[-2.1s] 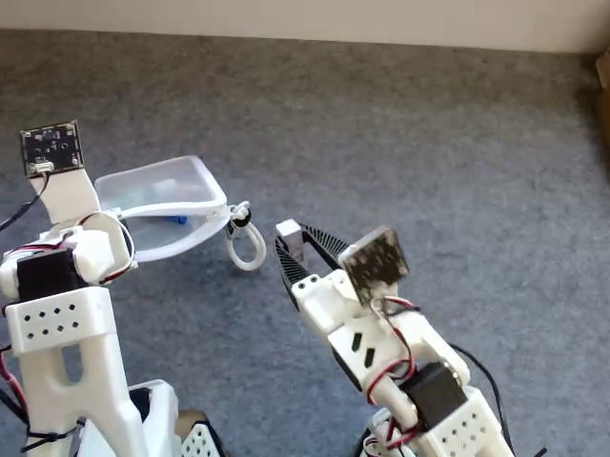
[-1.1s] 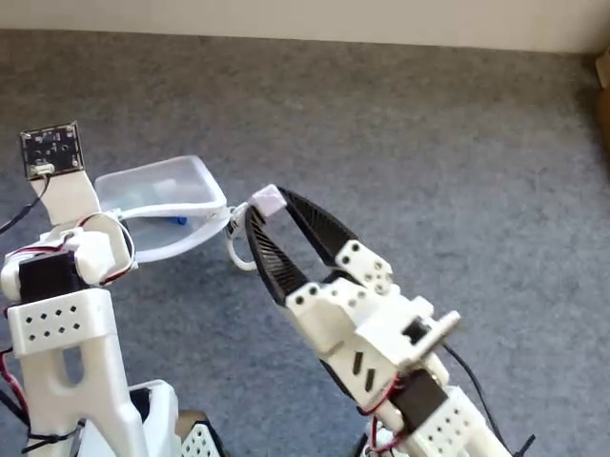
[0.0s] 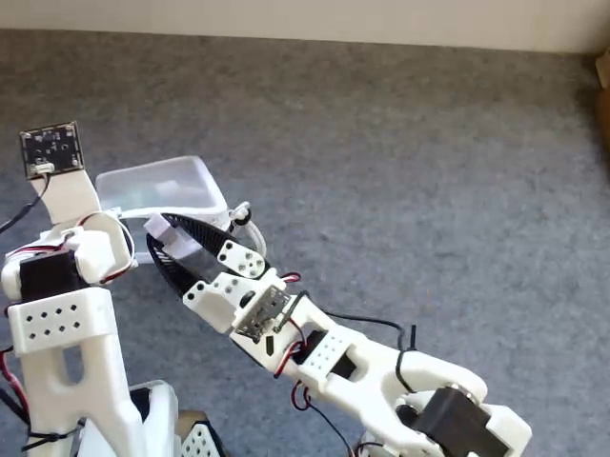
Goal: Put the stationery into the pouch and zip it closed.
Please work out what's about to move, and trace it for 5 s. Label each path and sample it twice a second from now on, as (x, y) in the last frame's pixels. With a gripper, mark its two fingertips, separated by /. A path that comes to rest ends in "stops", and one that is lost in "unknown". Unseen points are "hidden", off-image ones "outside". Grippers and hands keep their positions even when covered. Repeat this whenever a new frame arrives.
white eraser: (170, 236) (161, 232) (155, 228) (169, 211) (183, 193) stops
right gripper: (148, 233)/(163, 213) (149, 236)/(165, 214) (156, 240)/(165, 228) (161, 238)/(166, 234) (166, 232)/(171, 228) (174, 228)/(179, 224) (182, 224)/(187, 221) (192, 243)/(197, 239) (228, 256)/(233, 253) (255, 246)/(269, 233) (246, 243)/(275, 216)

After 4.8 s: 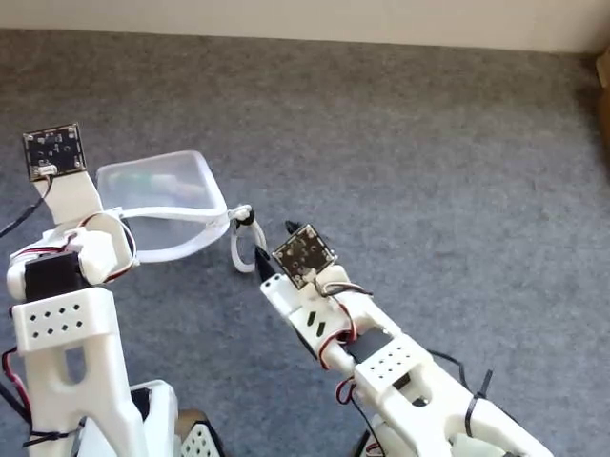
translucent zip pouch: (160, 205) (160, 205) (160, 203) (161, 201) (161, 202) (160, 204) (161, 205) (181, 196) (219, 193) (261, 204) (279, 200)
white eraser: (182, 189) (182, 189) (182, 188) (183, 186) (183, 186) (182, 188) (183, 189) (188, 196) hidden (288, 181) (292, 177)
left gripper: (109, 230)/(116, 233) (109, 230)/(116, 233) (109, 230)/(116, 233) (110, 230)/(118, 233) (110, 230)/(117, 233) (109, 230)/(117, 233) (110, 229)/(117, 232) (151, 231)/(159, 234) (203, 233)/(210, 237) (223, 245)/(230, 250) (195, 228)/(254, 253)
right gripper: (256, 246)/(286, 221) (230, 238)/(259, 209) (218, 228)/(244, 192) (223, 220)/(249, 188) (226, 216)/(244, 192) (228, 228)/(240, 211) (226, 261)/(239, 243) (225, 299)/(236, 279) (228, 301)/(241, 280) (230, 291)/(246, 273) (246, 274)/(263, 257)

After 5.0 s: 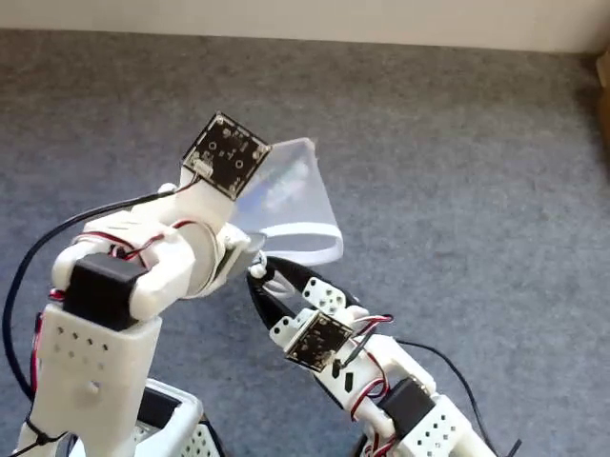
translucent zip pouch: (280, 200) (288, 188) (291, 185) (293, 184) (294, 183) (293, 181) (295, 180) (298, 181) (298, 182) (297, 189) (291, 189)
white eraser: (293, 177) (297, 168) (298, 166) (299, 164) (299, 164) (299, 163) (301, 162) (303, 163) (303, 164) (302, 172) (297, 174)
left gripper: (193, 227)/(255, 253) (174, 243)/(244, 285) (188, 253)/(251, 285) (208, 243)/(263, 267) (226, 228)/(270, 251) (233, 220)/(268, 243) (240, 218)/(270, 241) (250, 221)/(283, 248) (250, 220)/(285, 251) (252, 220)/(282, 252) (255, 222)/(275, 244)
right gripper: (248, 272)/(264, 256) (272, 251)/(292, 239) (278, 246)/(299, 235) (285, 243)/(306, 232) (286, 243)/(307, 231) (285, 242)/(306, 231) (284, 240)/(305, 229) (284, 238)/(306, 226) (283, 242)/(305, 229) (276, 258)/(297, 243) (281, 255)/(302, 241)

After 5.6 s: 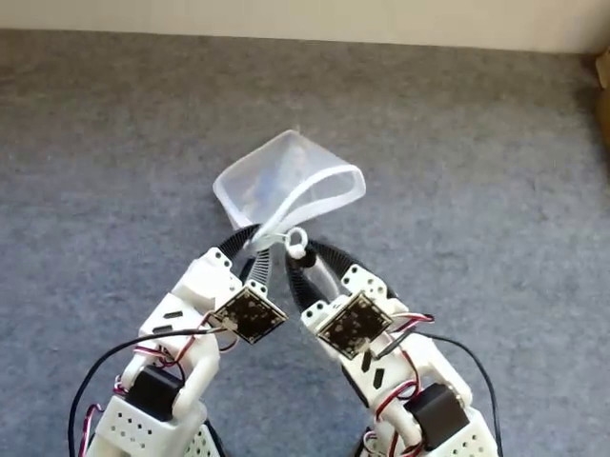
translucent zip pouch: (284, 189) (278, 187) (274, 184) (268, 180) (259, 174) (257, 173) (255, 178) (242, 200) (243, 204) (244, 207) (244, 209)
white eraser: (291, 176) (284, 177) (280, 174) (277, 172) (271, 168) (268, 167) (266, 172) (251, 189) (254, 192) (257, 196) (258, 198)
left gripper: (259, 225)/(267, 236) (253, 224)/(261, 234) (247, 224)/(254, 234) (239, 221)/(246, 231) (228, 218)/(235, 227) (225, 218)/(232, 227) (223, 223)/(230, 231) (203, 238)/(211, 246) (204, 241)/(212, 249) (205, 245)/(214, 252) (205, 246)/(214, 253)
right gripper: (287, 252)/(308, 240) (337, 206)/(344, 204) (329, 219)/(335, 216) (267, 280)/(286, 256) (243, 289)/(271, 248) (246, 291)/(272, 253) (255, 298)/(277, 268) (261, 296)/(283, 268) (249, 301)/(268, 269) (237, 306)/(254, 269) (229, 308)/(243, 268)

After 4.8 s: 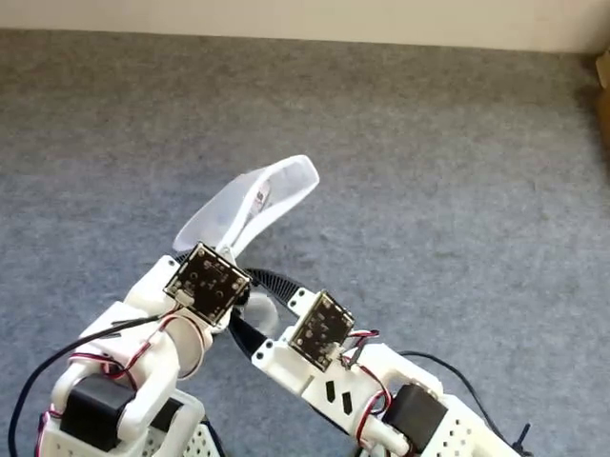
translucent zip pouch: (245, 209) (245, 209) (244, 208) (248, 211) (253, 213) (257, 222) (274, 227) (333, 231) (326, 233) (308, 234) (303, 234)
white eraser: (258, 198) (258, 199) (257, 197) (258, 200) (258, 203) (262, 208) (275, 211) (318, 204) (315, 204) (302, 206) (296, 207)
left gripper: (206, 247)/(214, 253) (207, 248)/(215, 254) (204, 247)/(213, 253) (211, 249)/(220, 256) (218, 252)/(227, 259) (224, 258)/(232, 263) (218, 258)/(225, 262) (185, 253)/(189, 254) (183, 253)/(188, 254) (166, 249)/(171, 248) (161, 243)/(166, 242)
right gripper: (230, 308)/(245, 269) (232, 305)/(244, 268) (232, 302)/(244, 276) (262, 269)/(277, 247) (292, 237)/(310, 218) (343, 205)/(364, 190) (381, 189)/(406, 177) (425, 178)/(447, 176) (407, 180)/(429, 178) (365, 186)/(385, 179) (346, 190)/(374, 177)

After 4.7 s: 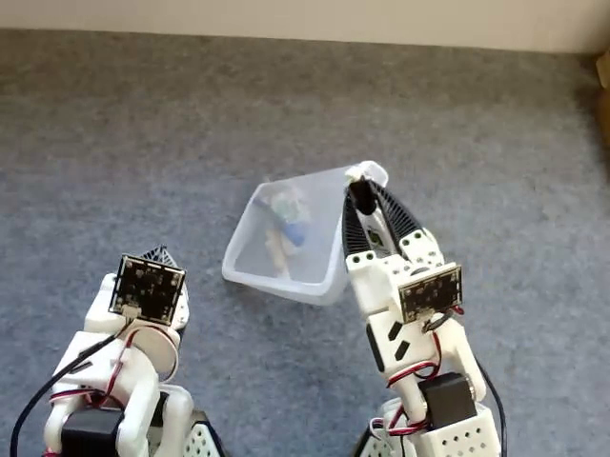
translucent zip pouch: (300, 235) (305, 233) (308, 232) (324, 250) (334, 260) stops
white eraser: (296, 207) (296, 207) (298, 206) (311, 218) (323, 225) (330, 226) stops
left gripper: (159, 247)/(164, 246) (163, 241)/(168, 240) (163, 241)/(168, 240) (163, 241)/(168, 240) (165, 239)/(169, 238) (169, 235)/(173, 234) (174, 232)/(179, 231) (177, 241)/(182, 241) (177, 271)/(182, 272) (177, 296)/(182, 297) (177, 297)/(182, 298)
right gripper: (348, 189)/(368, 179) (345, 191)/(378, 175) (350, 191)/(384, 175) (365, 199)/(400, 186) (377, 202)/(412, 190) (379, 207)/(403, 199) (370, 238)/(377, 237) (366, 275)/(372, 273) (379, 294)/(384, 292) (388, 311)/(394, 310) (393, 314)/(398, 312)

